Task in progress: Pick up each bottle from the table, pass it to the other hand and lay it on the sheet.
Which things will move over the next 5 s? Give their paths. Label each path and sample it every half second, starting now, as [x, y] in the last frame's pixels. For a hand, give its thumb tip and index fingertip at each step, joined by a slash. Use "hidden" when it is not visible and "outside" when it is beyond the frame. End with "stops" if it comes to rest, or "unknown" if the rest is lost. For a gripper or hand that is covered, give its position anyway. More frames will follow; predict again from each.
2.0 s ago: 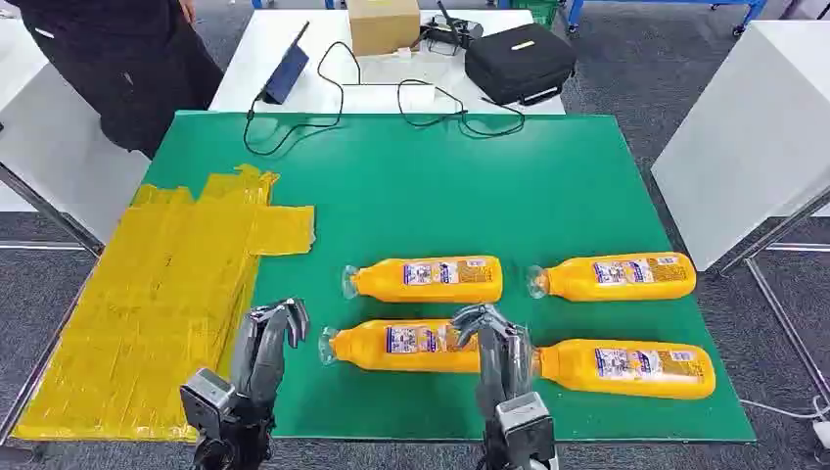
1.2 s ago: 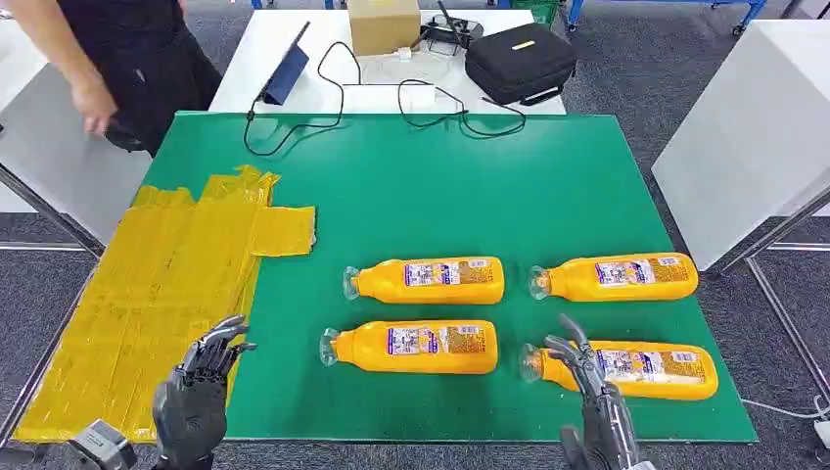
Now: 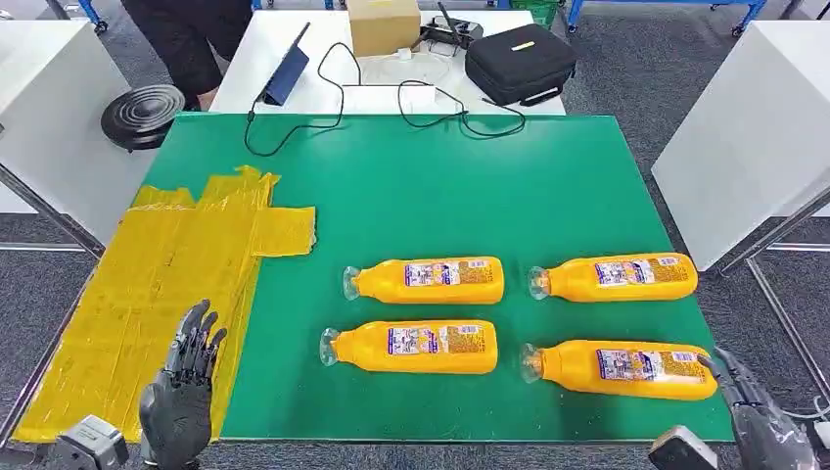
orange detergent bottle: [624, 367] [624, 367] [624, 367] [624, 367] [624, 367] [624, 367] [624, 367] [621, 368] [613, 369] [613, 365] [598, 345]
left robot hand: [149, 387]/[206, 301] [146, 380]/[203, 297] [147, 372]/[205, 289] [147, 361]/[205, 278] [152, 356]/[208, 276] [159, 348]/[213, 272] [164, 344]/[217, 269] [160, 340]/[211, 267] [144, 333]/[192, 266] [151, 331]/[198, 266] [181, 330]/[215, 265]
right robot hand: [674, 444]/[700, 357] [690, 432]/[721, 347] [696, 418]/[721, 335] [701, 409]/[720, 328] [705, 409]/[723, 333] [690, 399]/[700, 325] [663, 391]/[665, 321] [641, 392]/[643, 329] [627, 398]/[634, 344] [626, 402]/[640, 352] [607, 402]/[623, 339]

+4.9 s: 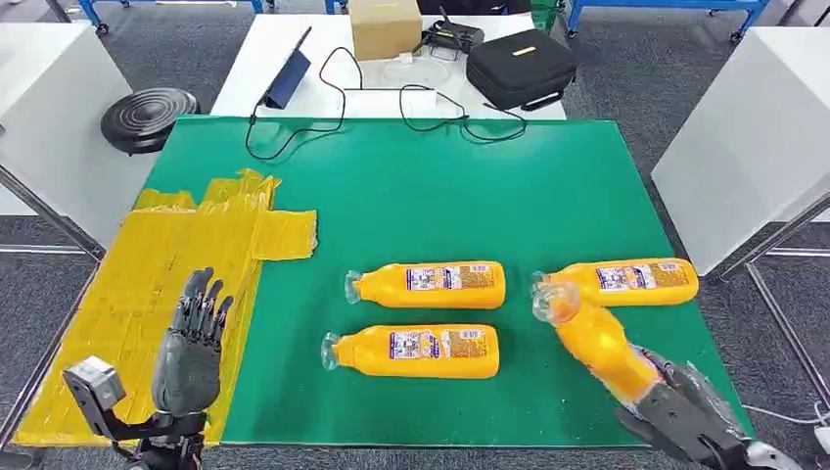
orange detergent bottle: [607, 354] [560, 306] [514, 257] [467, 208] [442, 210] [390, 218] [351, 219] [340, 219] [313, 234] [292, 239] [287, 242]
left robot hand: [172, 335]/[209, 269] [217, 312]/[240, 248] [262, 289]/[270, 227] [307, 266]/[301, 206] [315, 265]/[310, 205] [318, 254]/[311, 199] [319, 248]/[307, 201] [324, 243]/[310, 201] [324, 241]/[309, 201] [314, 235]/[305, 201] [312, 239]/[303, 212]
right robot hand: [617, 412]/[632, 348] [568, 366]/[587, 305] [518, 321]/[543, 261] [468, 275]/[499, 218] [449, 278]/[479, 219] [414, 284]/[433, 225] [378, 283]/[395, 228] [366, 283]/[383, 230] [345, 280]/[358, 231] [329, 279]/[337, 230] [325, 282]/[333, 237]

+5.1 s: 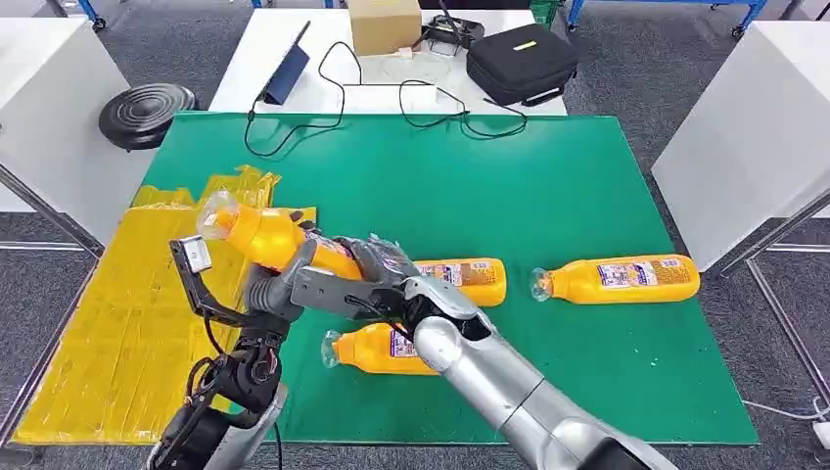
orange detergent bottle: [287, 243] [283, 244] [198, 241] [191, 286] [212, 324] [229, 348] [232, 345] [240, 334] [248, 319] stops
left robot hand: [311, 240]/[302, 214] [313, 244]/[305, 225] [241, 240]/[197, 201] [231, 300]/[203, 245] [234, 360]/[238, 290] [258, 375]/[257, 310] [276, 368]/[263, 295] [294, 352]/[266, 287] [293, 339]/[265, 282] [263, 313]/[239, 257] [249, 310]/[226, 249]
right robot hand: [324, 283]/[332, 239] [324, 290]/[324, 235] [373, 325]/[385, 265] [413, 355]/[415, 281] [425, 385]/[419, 309] [431, 402]/[420, 325] [438, 400]/[430, 325] [446, 400]/[442, 325] [445, 395]/[444, 325] [441, 375]/[442, 308] [438, 381]/[440, 321]

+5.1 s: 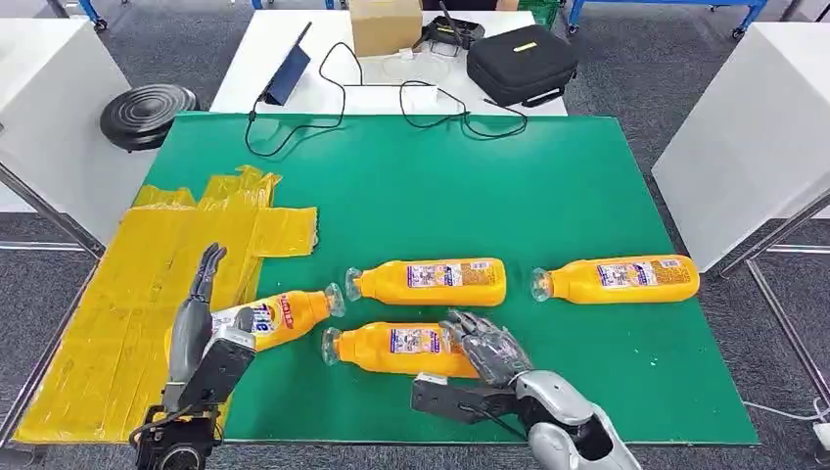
orange detergent bottle: [415, 349] [408, 358] [405, 350] [398, 341] [399, 332] [429, 284] [457, 234] [423, 233] [377, 256] [361, 263] [354, 249]
left robot hand: [246, 309]/[223, 248] [243, 309]/[220, 248] [237, 308]/[214, 248] [224, 306]/[203, 248] [206, 301]/[204, 251] [189, 297]/[233, 258] [256, 295]/[285, 238] [308, 289]/[318, 219] [314, 277]/[318, 215] [311, 264]/[312, 210] [310, 253]/[305, 204]
right robot hand: [437, 382]/[440, 323] [433, 386]/[440, 328] [425, 377]/[436, 323] [415, 370]/[425, 319] [419, 370]/[428, 314] [457, 358]/[476, 282] [464, 318]/[505, 244] [440, 315]/[470, 239] [406, 326]/[423, 251] [386, 320]/[401, 253] [373, 302]/[392, 239]

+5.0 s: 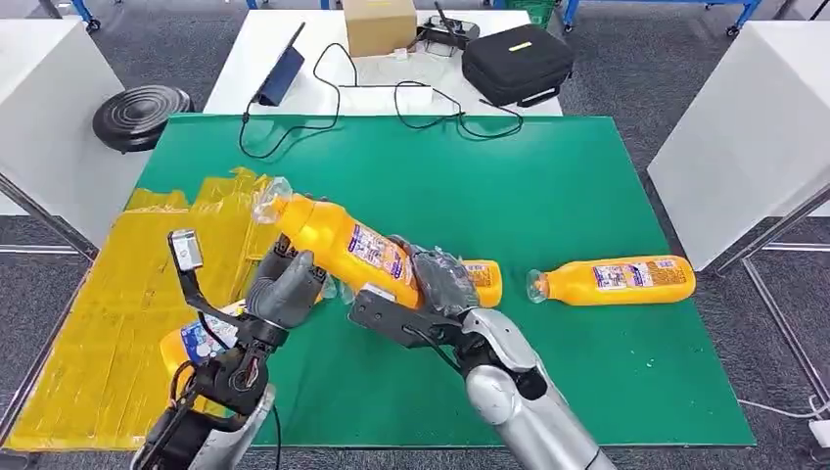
orange detergent bottle: [354, 249] [326, 247] [292, 237] [290, 239] [261, 235] [232, 231] [225, 253] [235, 270] [248, 254] [260, 244] [286, 226]
left robot hand: [310, 253]/[305, 204] [318, 245]/[301, 193] [326, 241]/[304, 196] [324, 241]/[306, 200] [305, 242]/[270, 195] [287, 243]/[233, 191] [253, 279]/[229, 214] [252, 306]/[263, 235] [269, 285]/[279, 227] [277, 271]/[278, 212] [283, 254]/[269, 184]
right robot hand: [373, 302]/[392, 239] [350, 297]/[368, 235] [327, 289]/[340, 228] [326, 291]/[337, 231] [366, 303]/[379, 240] [406, 316]/[421, 249] [469, 310]/[488, 240] [477, 313]/[494, 243] [457, 318]/[469, 245] [452, 325]/[462, 252] [459, 327]/[470, 257]

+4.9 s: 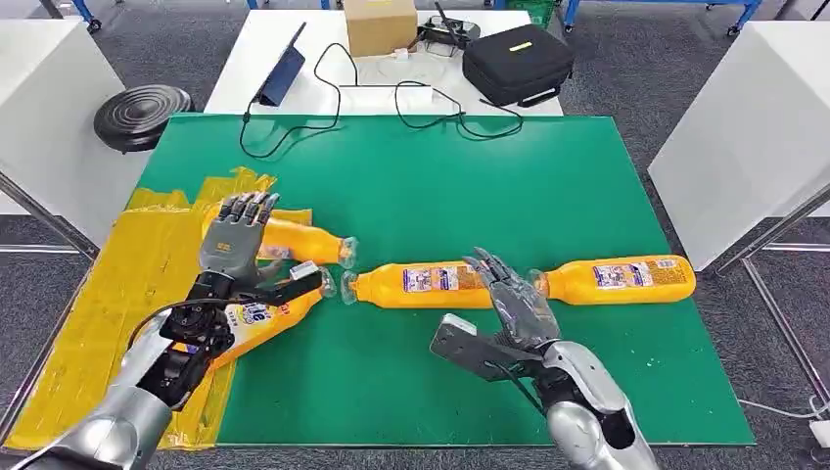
orange detergent bottle: [248, 322] [250, 321] [255, 318] [255, 318] [254, 318] [238, 268] [211, 186] [189, 119] stops
orange detergent bottle: [276, 238] [327, 182] [351, 151] [358, 146] [364, 141] [326, 128] [257, 110] [202, 94] [203, 90] stops
orange detergent bottle: [425, 284] [425, 284] [425, 284] [425, 284] [425, 284] [423, 288] [420, 294] [419, 293] [427, 264] [434, 236] [436, 229]
left robot hand: [284, 262]/[276, 196] [278, 221]/[241, 136] [187, 152]/[201, 99] [181, 149]/[194, 95] [176, 146]/[187, 92] [172, 146]/[184, 92] [169, 146]/[184, 93] [167, 155]/[188, 106] [173, 194]/[205, 165] [211, 235]/[240, 214] [257, 258]/[268, 223]
right robot hand: [454, 328]/[464, 258] [479, 319]/[494, 249] [492, 293]/[507, 230] [467, 294]/[479, 234] [443, 295]/[452, 238] [432, 302]/[440, 249] [431, 313]/[438, 263] [432, 320]/[440, 270] [446, 309]/[456, 253] [450, 296]/[469, 233] [450, 297]/[476, 229]
human hand on the left: outside outside [91, 4]/[86, 10] [157, 123]/[149, 136] [223, 243]/[212, 261] [232, 249]/[227, 269] [205, 178]/[210, 198] [169, 127]/[181, 146] [102, 150]/[109, 171] [71, 156]/[76, 174] [123, 118]/[132, 134]
human hand on the right: outside outside outside outside [329, 134]/[372, 117] [302, 126]/[337, 119] [255, 113]/[280, 122] [218, 103]/[233, 125] outside outside outside

